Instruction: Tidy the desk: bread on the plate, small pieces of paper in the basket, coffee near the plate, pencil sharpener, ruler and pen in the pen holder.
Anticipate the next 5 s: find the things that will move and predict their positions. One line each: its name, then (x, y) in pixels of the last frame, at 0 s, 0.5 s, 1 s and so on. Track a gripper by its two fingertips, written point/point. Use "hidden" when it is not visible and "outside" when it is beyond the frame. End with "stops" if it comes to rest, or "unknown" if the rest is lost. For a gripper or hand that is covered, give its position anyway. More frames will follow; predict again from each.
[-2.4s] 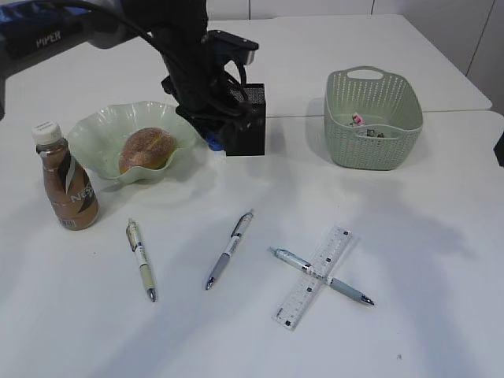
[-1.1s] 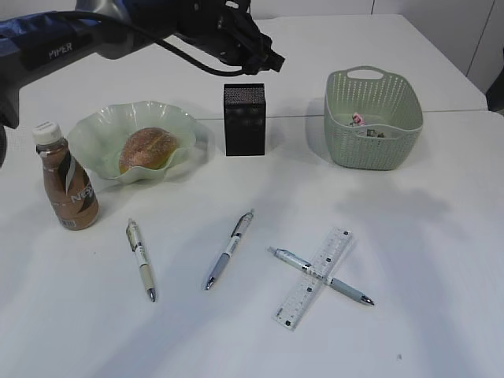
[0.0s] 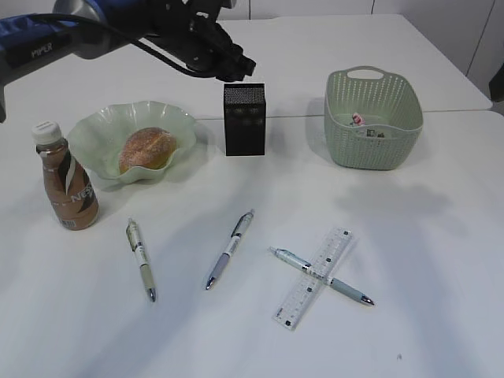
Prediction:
robot's left gripper: (228, 64)/(244, 69) (232, 61)/(248, 63) (237, 82)/(252, 83) (238, 83)/(253, 85) (238, 83)/(254, 85) (236, 83)/(254, 85) (236, 83)/(255, 84) (223, 67)/(242, 71) (200, 49)/(220, 54) (157, 36)/(180, 39) outside
robot's right gripper: (496, 93)/outside (486, 100)/outside (476, 115)/outside (476, 113)/outside (475, 111)/outside (475, 109)/outside (475, 109)/outside (477, 126)/outside (472, 132)/outside (465, 141)/outside (428, 139)/(477, 150)

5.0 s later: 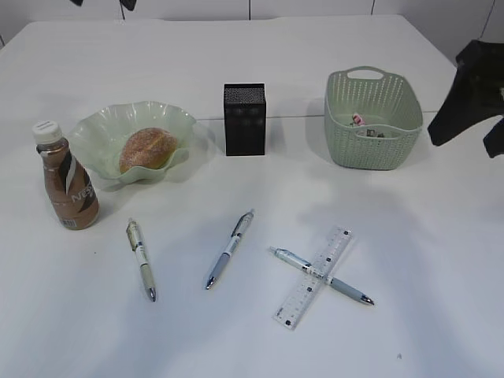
robot's right gripper: (432, 139)/(481, 150) (396, 143)/(446, 157) (391, 158)/(444, 177) (367, 207)/(421, 233) (348, 173)/(394, 199) (347, 207)/(388, 225) (345, 224)/(382, 244) (329, 229)/(362, 249) (321, 222)/(352, 243) (319, 222)/(350, 245) (317, 223)/(348, 247)

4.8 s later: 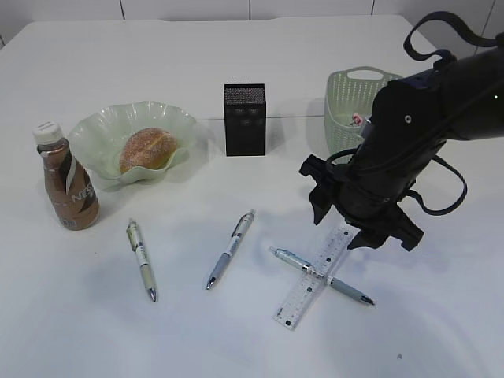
robot's right gripper: (318, 223)/(348, 245) (319, 234)/(356, 260) (314, 224)/(351, 250) (316, 231)/(354, 256) (310, 236)/(349, 257) (310, 244)/(348, 266) (308, 252)/(346, 274) (308, 252)/(346, 274) (307, 258)/(344, 280) (311, 261)/(338, 277) (312, 259)/(332, 271)

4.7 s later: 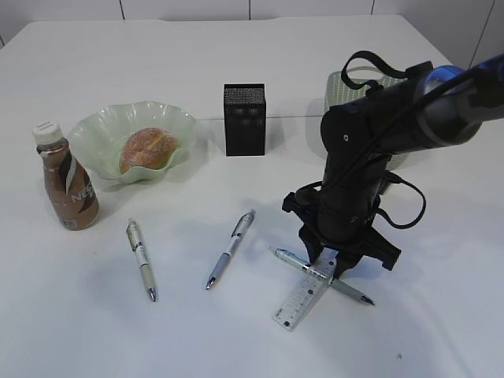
clear plastic ruler: (313, 280) (304, 266) (303, 267) (300, 246) (297, 226) (285, 184) (267, 135) (254, 75) (244, 36) (238, 37) (242, 33)
robot's right gripper: (314, 263)/(334, 275) (307, 249)/(327, 260) (298, 244)/(320, 252) (287, 225)/(309, 230) (284, 211)/(306, 214) (264, 162)/(285, 161) (250, 118)/(269, 116) (241, 58)/(261, 55) (233, 12)/(253, 7) (224, 16)/(243, 9) (235, 13)/(254, 7)

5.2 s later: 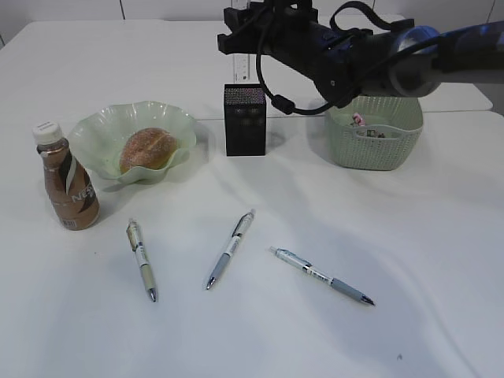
clear plastic ruler: (241, 33) (246, 42) (249, 58) (252, 68) (252, 71) (252, 94) (252, 106) stops
robot's right gripper: (233, 16)/(251, 11) (240, 23)/(258, 20) (244, 50)/(261, 46) (245, 54)/(261, 50) (245, 57)/(261, 52) (246, 68)/(265, 63) (249, 66)/(271, 62) (259, 55)/(283, 51) (279, 47)/(305, 40) (292, 35)/(321, 28) (290, 52)/(311, 47)

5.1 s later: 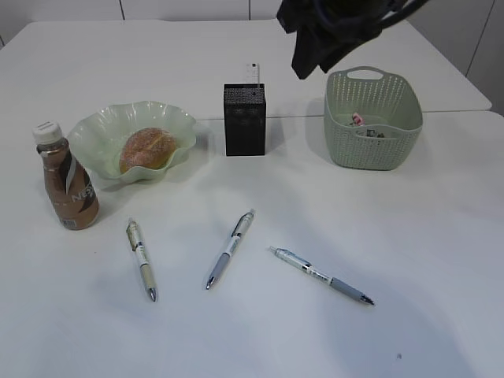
light blue pen with grey-blue grip: (321, 276) (321, 276) (321, 276) (321, 276) (321, 276) (321, 276) (321, 276) (321, 276) (322, 276) (326, 275) (335, 283)
robot's right gripper: (297, 74)/(318, 69) (317, 151)/(341, 140) (309, 211)/(331, 192) (300, 256)/(321, 238) (303, 278)/(324, 260) (296, 271)/(316, 252) (296, 267)/(314, 248) (298, 281)/(316, 261) (300, 283)/(317, 264) (311, 274)/(316, 268) (322, 285)/(327, 279)

